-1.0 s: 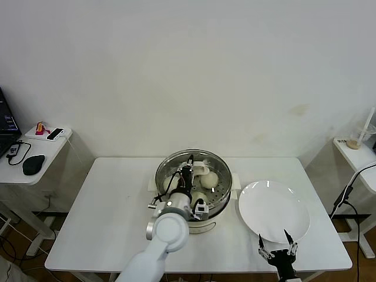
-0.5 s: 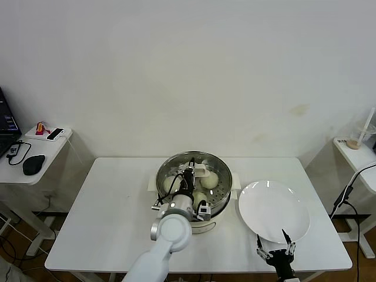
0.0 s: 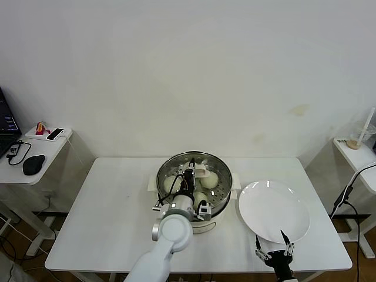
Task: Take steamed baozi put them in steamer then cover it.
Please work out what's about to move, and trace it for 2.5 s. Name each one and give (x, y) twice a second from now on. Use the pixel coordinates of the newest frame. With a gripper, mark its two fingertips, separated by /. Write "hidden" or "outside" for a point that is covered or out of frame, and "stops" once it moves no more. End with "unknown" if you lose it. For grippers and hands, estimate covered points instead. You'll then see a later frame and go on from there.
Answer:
robot's left gripper: (194, 158)/(194, 160) (194, 160)/(194, 161) (194, 156)/(195, 164) (187, 155)/(191, 173) (146, 171)/(165, 186) (102, 208)/(130, 211)

